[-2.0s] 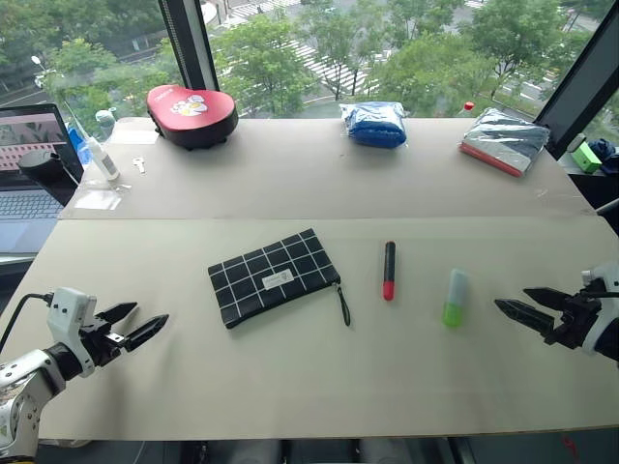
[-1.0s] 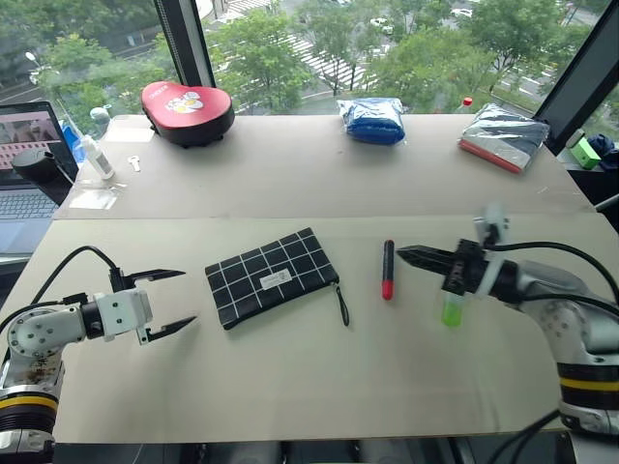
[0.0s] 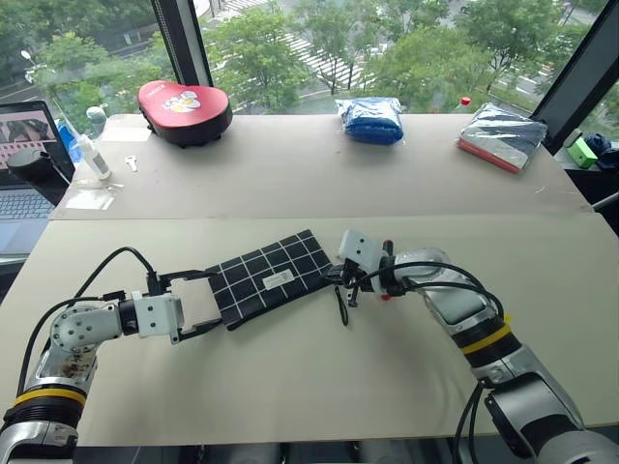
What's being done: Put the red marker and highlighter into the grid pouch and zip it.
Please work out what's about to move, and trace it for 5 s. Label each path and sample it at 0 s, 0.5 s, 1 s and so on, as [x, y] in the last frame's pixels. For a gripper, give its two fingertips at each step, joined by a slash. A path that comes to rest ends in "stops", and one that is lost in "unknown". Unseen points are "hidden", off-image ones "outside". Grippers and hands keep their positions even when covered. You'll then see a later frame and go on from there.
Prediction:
black grid pouch: [275, 277] [276, 277] [279, 276] [281, 273] [281, 269] [285, 255] [290, 245] [294, 242] [291, 238] [294, 237] [304, 240]
left gripper: [219, 274]/[227, 318] [244, 278]/[255, 324] [253, 276]/[262, 319] [259, 290]/[265, 310] [263, 292]/[266, 298] [268, 272]/[270, 276] [273, 258]/[275, 262] [277, 253]/[279, 257] [278, 251]/[280, 255] [280, 247]/[282, 251] [284, 244]/[286, 248]
right gripper: [321, 276]/[326, 272] [322, 277]/[327, 272] [324, 278]/[328, 273] [325, 278]/[329, 273] [318, 273]/[324, 263] [344, 254]/[362, 234] [338, 253]/[361, 235] [335, 249]/[350, 238] [319, 247]/[328, 241] [293, 251]/[300, 246] [296, 269]/[304, 260]

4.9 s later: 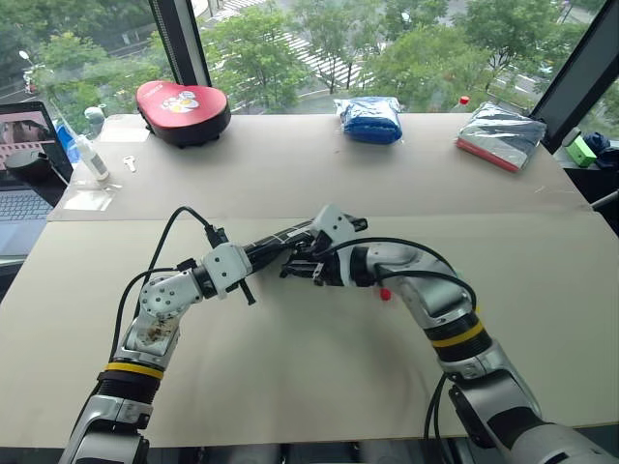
green highlighter: hidden [455, 298] [455, 298] [455, 298] [457, 299] [454, 296] [439, 271] [390, 254] [380, 255] [356, 253] [334, 250]
left gripper: [283, 244]/[285, 247] [286, 246]/[288, 250] [287, 252]/[289, 256] [290, 252]/[292, 255] [288, 252]/[290, 256] [287, 252]/[289, 256] [285, 256]/[287, 260] [285, 260]/[287, 264] [286, 258]/[288, 262] stops
right gripper: [281, 267]/[289, 261] [354, 276]/[366, 255] [462, 295]/[488, 289] [448, 281]/[484, 274] [438, 295]/[476, 290] [442, 302]/[464, 298] [428, 277]/[445, 271] [392, 266]/[396, 246] [377, 265]/[385, 248] [354, 262]/[360, 242] [317, 258]/[321, 241]

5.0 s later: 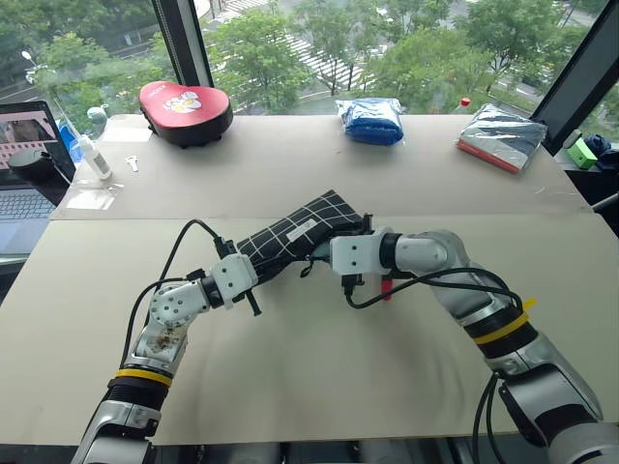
black grid pouch: [301, 234] [306, 248] [312, 245] stops
red and black marker: [389, 271] [389, 271] [389, 271] [389, 271] [389, 271] [397, 272] [403, 272] [397, 244] [379, 238] [357, 247] [330, 246]
right gripper: [317, 258]/[321, 241] [303, 266]/[308, 247] [358, 269]/[364, 235] [380, 265]/[404, 253] [380, 261]/[406, 252] [381, 267]/[406, 260] [388, 270]/[406, 264] [390, 247]/[398, 239] [374, 242]/[379, 232] [350, 252]/[355, 240] [321, 253]/[325, 238]

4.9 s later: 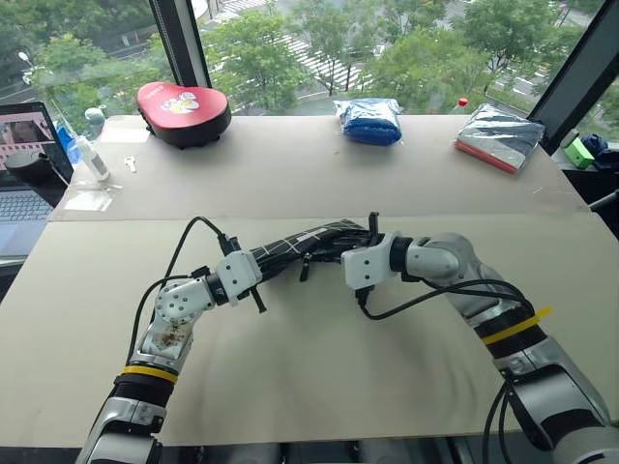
black grid pouch: [313, 245] [311, 240] [313, 242] [315, 244] [315, 244] [316, 243] [320, 246] [323, 247] [338, 265] [345, 283] [342, 286]
left gripper: [294, 253]/[296, 257] [293, 252]/[295, 256] [294, 252]/[296, 256] [295, 252]/[297, 256] [295, 252]/[297, 256] [296, 252]/[298, 256] [299, 254]/[300, 258] [301, 256]/[302, 260] [311, 266]/[312, 270] [316, 259]/[322, 283] [262, 245]/[278, 269]
right gripper: [318, 254]/[322, 242] [333, 247]/[338, 221] [340, 281]/[346, 254] [311, 291]/[321, 271] [290, 275]/[299, 264] [298, 267]/[306, 261] [356, 258]/[362, 253] [386, 274]/[398, 262] [418, 289]/[432, 270] [434, 285]/[449, 266] [437, 287]/[452, 269]

